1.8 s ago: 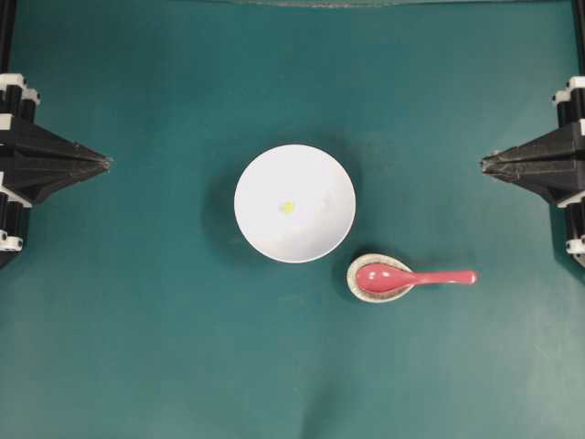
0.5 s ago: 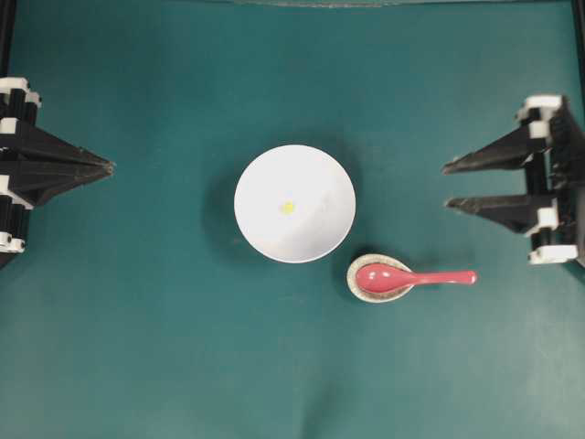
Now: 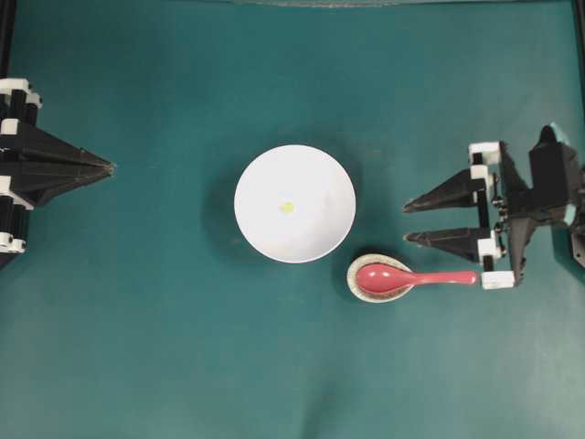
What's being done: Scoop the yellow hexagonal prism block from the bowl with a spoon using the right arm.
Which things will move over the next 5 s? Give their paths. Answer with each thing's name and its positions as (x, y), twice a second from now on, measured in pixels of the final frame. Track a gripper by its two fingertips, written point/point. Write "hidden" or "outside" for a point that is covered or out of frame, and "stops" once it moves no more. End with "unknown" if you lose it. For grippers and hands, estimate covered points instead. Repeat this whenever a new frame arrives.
robot's right gripper: (415, 251)/(410, 197) (419, 278)/(416, 229) (424, 294)/(422, 248) (425, 298)/(424, 253) (427, 298)/(426, 253) (429, 298)/(427, 253) (429, 298)/(428, 254) (428, 291)/(427, 262) (431, 291)/(430, 268) (437, 301)/(435, 264) (436, 302)/(433, 256)

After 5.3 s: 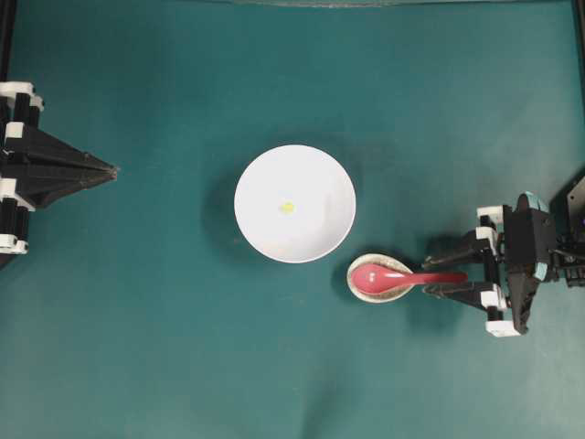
red spoon: (407, 279) (407, 279) (407, 279) (407, 279) (407, 279) (407, 279) (407, 280) (407, 278) (381, 242) (356, 215) (343, 206)
robot's left gripper: (111, 159)/(110, 169) (111, 159)/(111, 169) (112, 160)/(111, 169) (112, 160)/(111, 170) (112, 160)/(111, 170) (112, 160)/(111, 170) (112, 160)/(111, 170) (112, 160)/(111, 170) (113, 159)/(112, 169) (116, 141)/(116, 151) (116, 141)/(116, 151)
robot's right gripper: (431, 301)/(429, 255) (423, 299)/(421, 253) (427, 300)/(424, 254) (428, 302)/(425, 259) (427, 302)/(425, 260) (428, 301)/(425, 261) (427, 296)/(425, 266) (432, 295)/(428, 262) (410, 262)/(407, 227) (379, 216)/(379, 184) (353, 210)/(354, 179)

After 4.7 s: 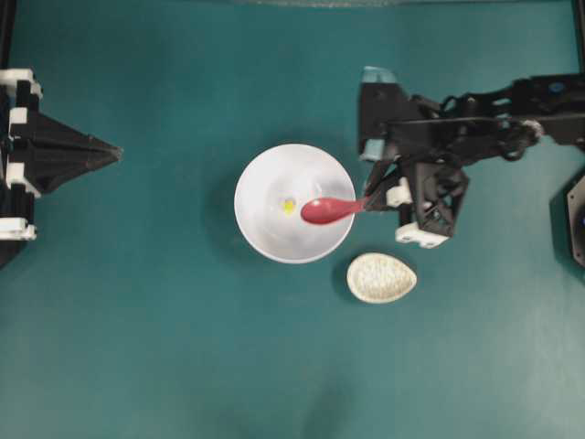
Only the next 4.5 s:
red spoon: (347, 207) (340, 205) (335, 204) (324, 203) (306, 198) (294, 194) (287, 190) (292, 171) (325, 151) (335, 153)
yellow hexagonal block: (287, 208) (287, 208) (287, 208) (279, 205) (265, 200) (255, 196) (251, 190) (251, 170) (284, 151) (295, 153)
robot's right gripper: (368, 217)/(368, 185) (351, 210)/(353, 179) (349, 213)/(351, 184) (339, 212)/(342, 183) (316, 204)/(318, 174) (308, 204)/(310, 174) (300, 200)/(303, 168) (314, 184)/(314, 148) (352, 170)/(352, 131) (362, 173)/(362, 133)

